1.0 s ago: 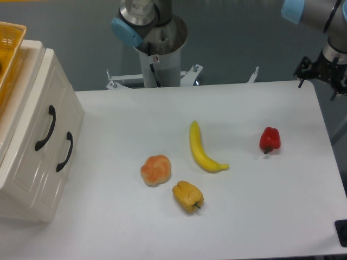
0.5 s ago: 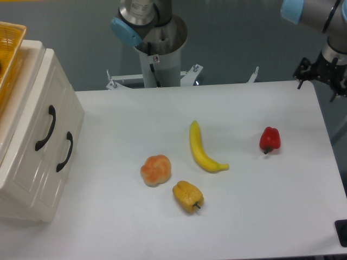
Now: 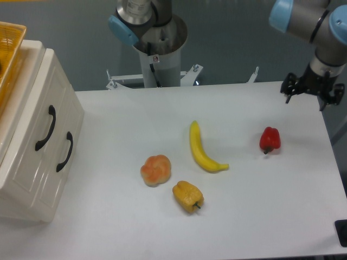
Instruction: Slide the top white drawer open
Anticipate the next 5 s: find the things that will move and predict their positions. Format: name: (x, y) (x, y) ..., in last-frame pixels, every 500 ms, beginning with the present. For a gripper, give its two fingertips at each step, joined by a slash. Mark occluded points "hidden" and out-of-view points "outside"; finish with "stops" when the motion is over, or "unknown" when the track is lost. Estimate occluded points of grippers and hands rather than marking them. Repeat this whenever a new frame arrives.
gripper: (319, 108)/(288, 102) (286, 115)/(255, 110) (243, 127)/(212, 126) (186, 144)/(154, 143) (141, 142)/(107, 137) (114, 133)/(80, 125) (99, 132)/(66, 123) (90, 133)/(57, 123) (86, 135)/(54, 125) (80, 135)/(47, 124) (79, 137)/(47, 127)

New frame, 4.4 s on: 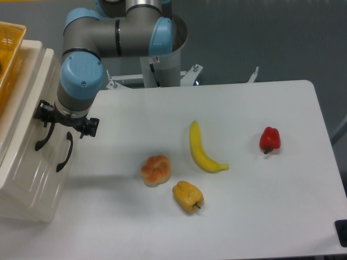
white drawer with black handle: (6, 125) (8, 125) (9, 125) (12, 126) (23, 128) (36, 130) (50, 133) (55, 134) stops
gripper: (81, 135)/(48, 124) (79, 137)/(47, 126) (81, 139)/(49, 129) (88, 140)/(56, 130) (99, 143)/(67, 134) (113, 145)/(81, 138) (127, 148)/(95, 141) (139, 149)/(108, 143) (154, 149)/(123, 143) (206, 144)/(175, 138) (252, 135)/(223, 124)

